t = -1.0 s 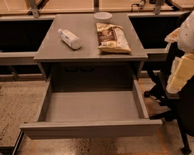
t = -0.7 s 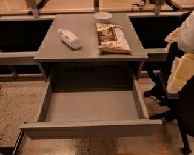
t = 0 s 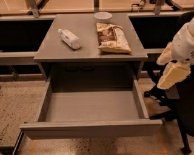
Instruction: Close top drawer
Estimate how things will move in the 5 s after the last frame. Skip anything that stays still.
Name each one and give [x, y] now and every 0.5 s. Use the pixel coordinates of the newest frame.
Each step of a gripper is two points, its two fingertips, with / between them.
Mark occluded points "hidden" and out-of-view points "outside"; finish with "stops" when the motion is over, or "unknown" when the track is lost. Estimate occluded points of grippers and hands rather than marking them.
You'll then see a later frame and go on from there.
gray top drawer: [92, 102] [92, 102] [92, 102] [92, 102] [92, 102] [92, 101] [92, 101] [91, 97] [91, 86] stops
white gripper with yellow fingers: [158, 63]/[159, 87] [156, 77]/[156, 94] [155, 92]/[153, 100] [147, 103]/[147, 110] [141, 117]/[143, 123] [141, 125]/[143, 133] [141, 129]/[143, 137] [140, 124]/[142, 132] [135, 110]/[137, 117] [134, 108]/[136, 114] [130, 101]/[131, 107]

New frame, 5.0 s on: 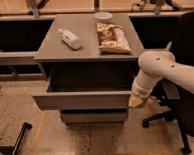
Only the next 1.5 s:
gray top drawer: [91, 84] [91, 79] [91, 77] [91, 76]
white gripper with yellow fingers: [130, 101]/[131, 107] [129, 98]/[130, 104] stops

